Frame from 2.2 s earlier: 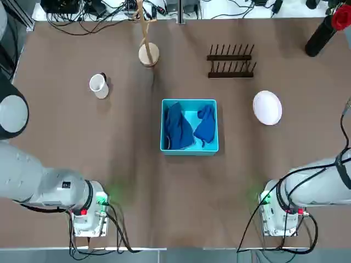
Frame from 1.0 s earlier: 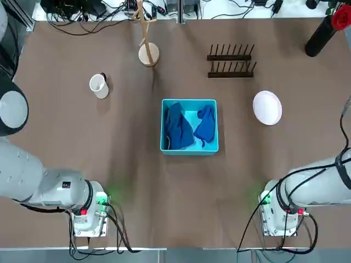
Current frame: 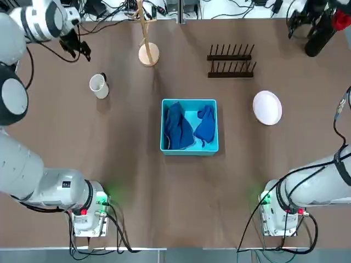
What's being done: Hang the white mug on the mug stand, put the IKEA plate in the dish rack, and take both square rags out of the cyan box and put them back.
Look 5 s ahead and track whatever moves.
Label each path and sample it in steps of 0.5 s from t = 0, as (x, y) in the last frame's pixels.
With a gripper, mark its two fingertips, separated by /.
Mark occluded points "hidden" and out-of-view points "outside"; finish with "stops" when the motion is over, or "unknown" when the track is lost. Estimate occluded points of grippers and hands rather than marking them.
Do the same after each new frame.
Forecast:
white mug: (99, 86) (99, 86) (99, 86) (102, 72) (110, 43) (118, 32) (123, 29) (127, 30) (131, 32) (134, 33) (134, 33)
pale pink plate: (268, 107) (268, 107) (268, 107) (268, 107) (268, 105) (279, 81) (283, 57) (273, 48) (266, 47) (262, 41) (258, 42)
left gripper: (75, 57)/(89, 60) (85, 75)/(98, 78) (93, 83)/(99, 84) (96, 70)/(98, 70) (103, 41)/(105, 41) (112, 29)/(114, 29) (117, 27)/(120, 26) (120, 28)/(123, 28) (122, 32)/(124, 28) (121, 39)/(123, 28) (117, 42)/(118, 32)
right gripper: (290, 38)/(308, 38) (285, 72)/(300, 71) (278, 94)/(291, 94) (276, 101)/(283, 102) (277, 101)/(279, 102) (291, 74)/(294, 75) (294, 44)/(297, 46) (276, 31)/(279, 32) (264, 32)/(267, 32) (261, 26)/(263, 27) (256, 27)/(259, 27)

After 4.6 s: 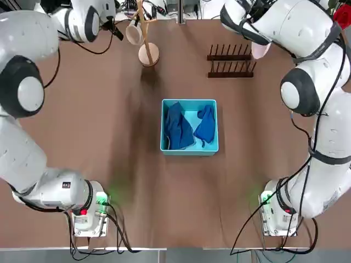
pale pink plate: (262, 40) (257, 42) (259, 42) (259, 42) (259, 44) (256, 48) (254, 52) (252, 53) stops
dark blue rag: (178, 128) (178, 128) (178, 128) (178, 128) (178, 128) (178, 128) (178, 128) (178, 130) (173, 121) (165, 106) (156, 91)
left gripper: (121, 40)/(123, 27) (116, 42)/(117, 33) (134, 67)/(137, 58) (160, 95)/(165, 89) (177, 116)/(184, 111) (179, 123)/(187, 118) (179, 124)/(186, 120) (180, 124)/(184, 122) (175, 113)/(178, 111) (168, 94)/(170, 93) (160, 76)/(163, 74)
right gripper: (260, 25)/(263, 26) (255, 27)/(258, 28) (257, 27)/(260, 27) (258, 28)/(260, 28) (257, 29)/(260, 30) (254, 33)/(257, 34) (252, 37)/(256, 37) (249, 38)/(256, 39) outside outside outside

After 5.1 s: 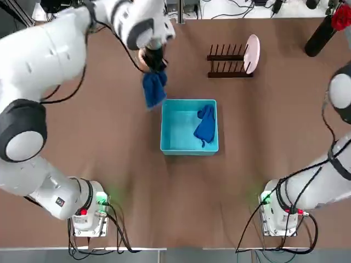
dark blue rag: (155, 88) (137, 97) (120, 107) (99, 111) (72, 108) (67, 102) (95, 91) (117, 90) (87, 94) (58, 92) (72, 89)
bright blue rag: (206, 125) (206, 125) (206, 125) (206, 125) (206, 125) (206, 125) (206, 125) (206, 125) (205, 126) (207, 113) (222, 87)
left gripper: (159, 72)/(161, 71) (139, 84)/(142, 82) (120, 95)/(122, 93) (97, 101)/(100, 99) (70, 99)/(73, 98) (66, 94)/(69, 93) (96, 84)/(99, 83) (117, 79)/(120, 78) (86, 83)/(88, 82) (57, 83)/(60, 82) (71, 80)/(74, 78)
right gripper: outside outside outside (260, 29)/(287, 29) (228, 61)/(250, 63) (205, 89)/(223, 92) (197, 111)/(211, 113) (200, 116)/(207, 118) (201, 117)/(204, 118) (206, 99)/(208, 100) (225, 70)/(228, 71)

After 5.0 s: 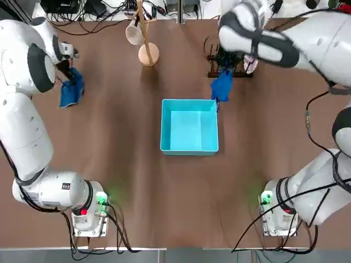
dark blue rag: (72, 89) (98, 84) (104, 81) (110, 84) (137, 96) (163, 111) (175, 123) (178, 127) stops
bright blue rag: (222, 87) (243, 81) (251, 86) (257, 93) (270, 95) (279, 97) (274, 97) (261, 98) (252, 100) (252, 83) (247, 78)
left gripper: (71, 80)/(74, 78) (97, 74)/(100, 72) (104, 69)/(107, 67) (110, 70)/(113, 68) (138, 80)/(141, 78) (164, 94)/(167, 93) (172, 102)/(179, 101) (164, 90)/(179, 94) (142, 49)/(160, 53) (117, 9)/(134, 13) outside
right gripper: (225, 70)/(228, 71) (245, 65)/(248, 66) (253, 71)/(255, 72) (258, 80)/(261, 81) (275, 84)/(277, 85) (286, 86)/(288, 88) (278, 86)/(280, 88) (258, 87)/(260, 88) (249, 87)/(252, 88) (253, 67)/(255, 68) (247, 61)/(250, 62)

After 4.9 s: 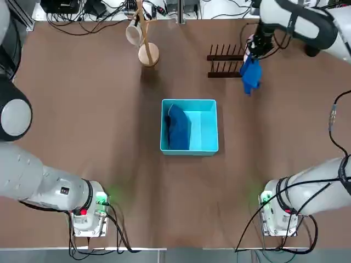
bright blue rag: (251, 74) (229, 92) (206, 110) (201, 125) (203, 129) (203, 132) stops
right gripper: (252, 57)/(254, 58) (229, 76)/(232, 77) (206, 94)/(209, 95) (200, 111)/(203, 112) (201, 116)/(205, 117) (203, 104)/(215, 106) (223, 56)/(239, 59) (263, 25)/(283, 28) (296, 17)/(318, 15) outside outside

